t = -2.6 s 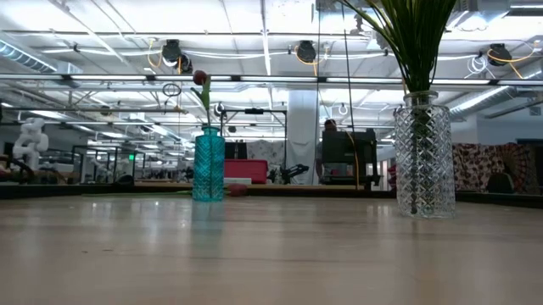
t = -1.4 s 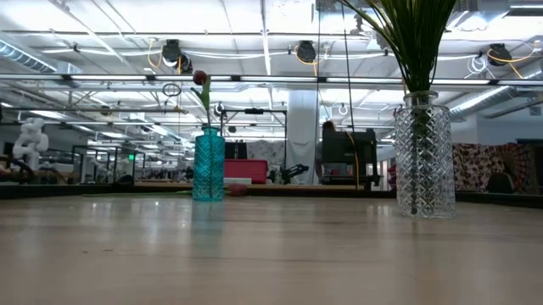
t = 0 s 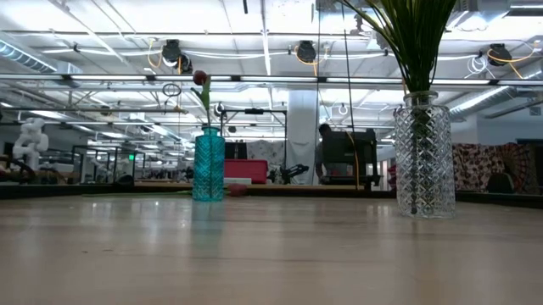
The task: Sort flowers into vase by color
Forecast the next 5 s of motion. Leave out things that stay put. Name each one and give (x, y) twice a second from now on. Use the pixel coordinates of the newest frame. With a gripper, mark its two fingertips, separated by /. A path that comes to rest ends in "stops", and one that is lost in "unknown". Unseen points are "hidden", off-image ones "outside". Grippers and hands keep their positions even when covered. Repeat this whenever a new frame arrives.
red tulip with green stem: (245, 5) (246, 6) (244, 6) (238, 5) (204, 17) (204, 36) (213, 38) (222, 39) (229, 42) (234, 47) (236, 50)
robot's left gripper: outside outside outside outside outside outside (228, 22)/(228, 22) (235, 34)/(236, 34) (235, 38)/(236, 38) (243, 47)/(244, 47) (241, 54)/(242, 54)

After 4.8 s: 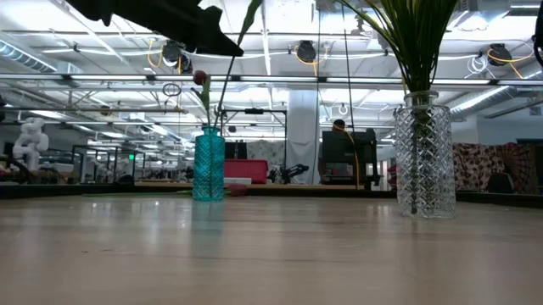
red tulip with green stem: (237, 49) (235, 52) (233, 58) (236, 64) (238, 65) (232, 86) stops
robot's left gripper: (242, 52)/(243, 52) (240, 55)/(241, 55) (233, 69)/(233, 69) (233, 82)/(233, 82) (234, 85)/(235, 85) (230, 91)/(234, 92) (226, 95)/(230, 96) (207, 83)/(215, 83) (176, 94)/(184, 91) (168, 111)/(173, 113) (158, 148)/(162, 151)

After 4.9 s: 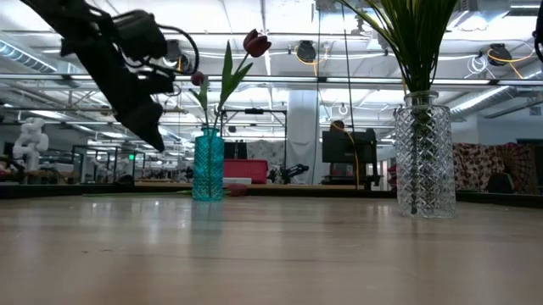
red tulip with green stem: (182, 192) (182, 192) (182, 192) (182, 192) (182, 192) (179, 192) (160, 190) (156, 153) (157, 88) (158, 29) hidden
robot's left gripper: (158, 144)/(162, 148) (160, 168)/(164, 172) (156, 185)/(160, 189) (148, 186)/(153, 190) (151, 195)/(155, 199) (149, 201)/(149, 201) (136, 193)/(136, 193) (129, 156)/(129, 156) (145, 102)/(146, 102) outside outside

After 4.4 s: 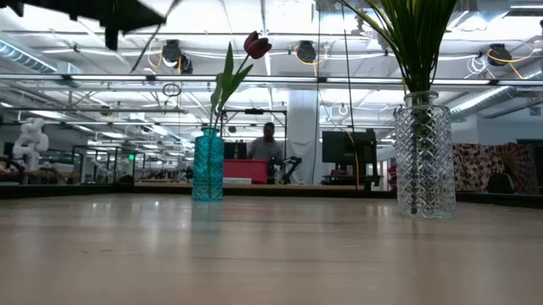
robot's left gripper: (167, 28)/(167, 28) outside outside outside outside outside outside outside outside outside outside

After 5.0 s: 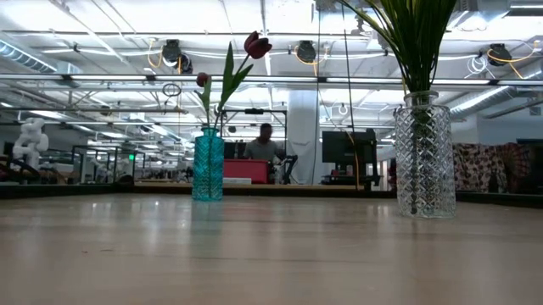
red tulip with green stem: hidden hidden (202, 36) (205, 44) (211, 49) (215, 52) (217, 55) (216, 63) (207, 78) stops
robot's left gripper: outside outside outside (206, 28)/(206, 28) (215, 41)/(216, 41) (219, 55)/(219, 55) (219, 62)/(219, 62) (218, 71)/(219, 70) (215, 79)/(221, 78) (209, 87)/(215, 88) (192, 77)/(198, 78)

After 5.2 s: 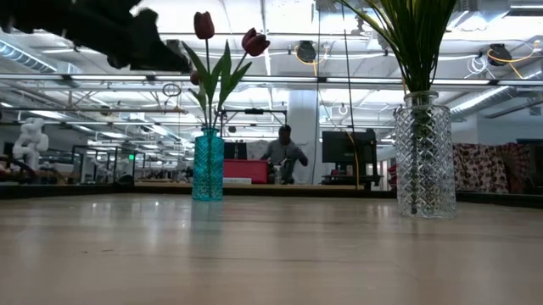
robot's left gripper: (185, 69)/(190, 69) (173, 22)/(173, 16) outside outside (178, 30)/(178, 30) (180, 37)/(180, 37) (186, 52)/(186, 51) (176, 76)/(176, 75) (168, 87)/(167, 87) (170, 82)/(169, 82) (170, 82)/(169, 81)
robot's right gripper: outside outside outside outside outside (474, 20)/(474, 20) (483, 31)/(483, 31) (494, 43)/(494, 43) (504, 57)/(504, 57) (494, 52)/(494, 52) (459, 64)/(459, 64)

